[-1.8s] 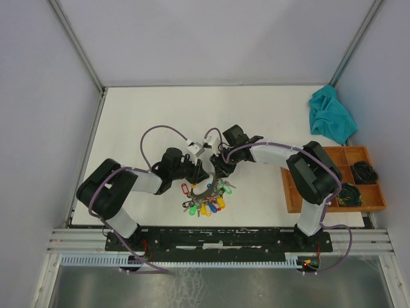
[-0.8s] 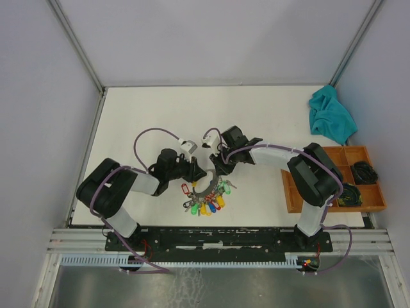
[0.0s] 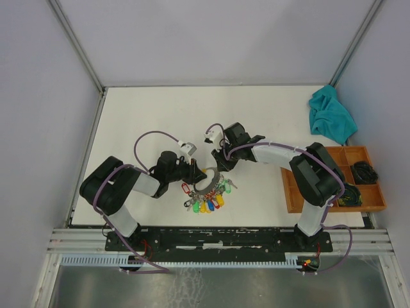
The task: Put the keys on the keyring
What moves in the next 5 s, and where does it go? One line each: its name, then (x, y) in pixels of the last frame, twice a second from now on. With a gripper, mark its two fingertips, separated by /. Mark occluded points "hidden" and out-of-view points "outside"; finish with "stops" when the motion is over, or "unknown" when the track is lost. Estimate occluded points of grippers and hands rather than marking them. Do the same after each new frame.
robot's left gripper: (205, 175)/(206, 176) (205, 175)/(206, 176) (205, 175)/(206, 176) (205, 177)/(206, 178) (207, 169)/(209, 171) (205, 174)/(207, 176) (205, 183)/(207, 184) (205, 182)/(207, 184) (205, 182)/(207, 184) (211, 172)/(213, 174) (220, 170)/(221, 171)
robot's right gripper: (218, 169)/(220, 168) (218, 172)/(220, 168) (218, 169)/(218, 168) (218, 169)/(218, 169) (214, 170)/(214, 170) (221, 180)/(222, 179) (225, 175)/(228, 169) (221, 171)/(222, 167) (220, 175)/(221, 171) (228, 172)/(232, 166) (239, 165)/(246, 158)

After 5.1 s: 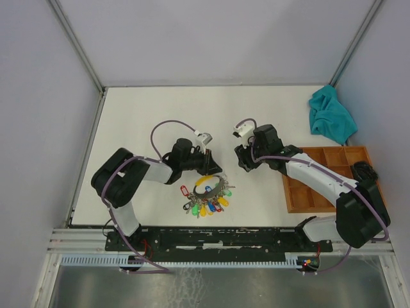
large keyring with colored key tags: (207, 196) (207, 196) (207, 196) (207, 192) (208, 184) (210, 183) (211, 181) stops
robot's left gripper: (221, 170)/(222, 170) (222, 174)/(223, 174) (223, 176)/(224, 176) (222, 172)/(222, 172) (219, 163)/(219, 163) (217, 162)/(217, 162) (217, 168)/(217, 168) (218, 169)/(218, 169) (217, 169)/(217, 169) (216, 169)/(216, 172) (216, 170)/(216, 173)
robot's right gripper: (239, 164)/(246, 157) (238, 163)/(246, 156) (237, 164)/(245, 157) (233, 166)/(240, 158) (230, 161)/(237, 151) (226, 166)/(229, 155) (219, 172)/(220, 163) (218, 169)/(218, 168) stops

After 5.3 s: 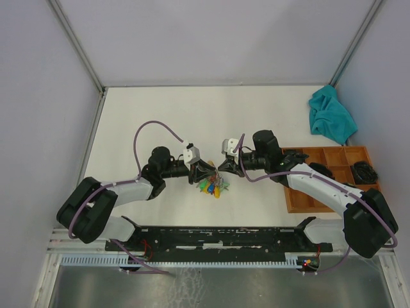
small key with black tag: hidden hidden hidden hidden hidden hidden (267, 160) (256, 162) (243, 169) hidden hidden
robot's left gripper: (216, 170)/(216, 172) (217, 170)/(217, 171) (217, 172)/(217, 172) (214, 171)/(214, 171) (209, 174)/(209, 174) (206, 174)/(206, 174) (206, 175)/(206, 175) (207, 178)/(207, 178) stops
robot's right gripper: (218, 169)/(218, 169) (218, 169)/(218, 169) (218, 170)/(218, 170) (220, 171)/(225, 154) (229, 167)/(244, 154) (252, 161)/(268, 158) (264, 161)/(273, 161) (262, 162)/(263, 162) (245, 174)/(251, 173) (247, 174)/(251, 172) (243, 174)/(246, 171)

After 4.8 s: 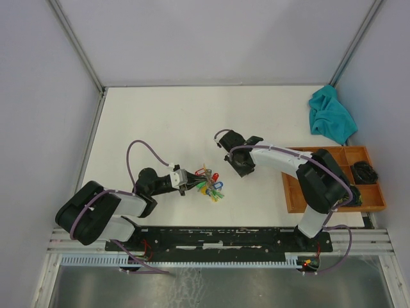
robot's right gripper: (244, 173)/(247, 171) (245, 175)/(248, 172) (247, 174)/(249, 172) (249, 173)/(249, 173) (245, 166)/(245, 166) (237, 171)/(237, 171) (243, 186)/(243, 186) (243, 187)/(245, 186) (241, 184)/(245, 181) (242, 186)/(247, 184) (243, 185)/(244, 185)

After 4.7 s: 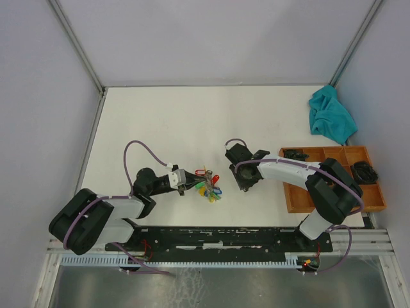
small key with black tag: (246, 188) (246, 188) (246, 188) (246, 188) (246, 188) (242, 178) (235, 174) (220, 181) hidden hidden hidden
robot's right gripper: (242, 186)/(247, 184) (243, 186)/(244, 186) (242, 188)/(243, 188) (243, 187)/(244, 186) (244, 187)/(244, 187) (245, 175)/(245, 175) (237, 174)/(237, 174) (223, 179)/(223, 179) (217, 183)/(217, 183) (214, 183)/(214, 183) (214, 181)/(214, 181)

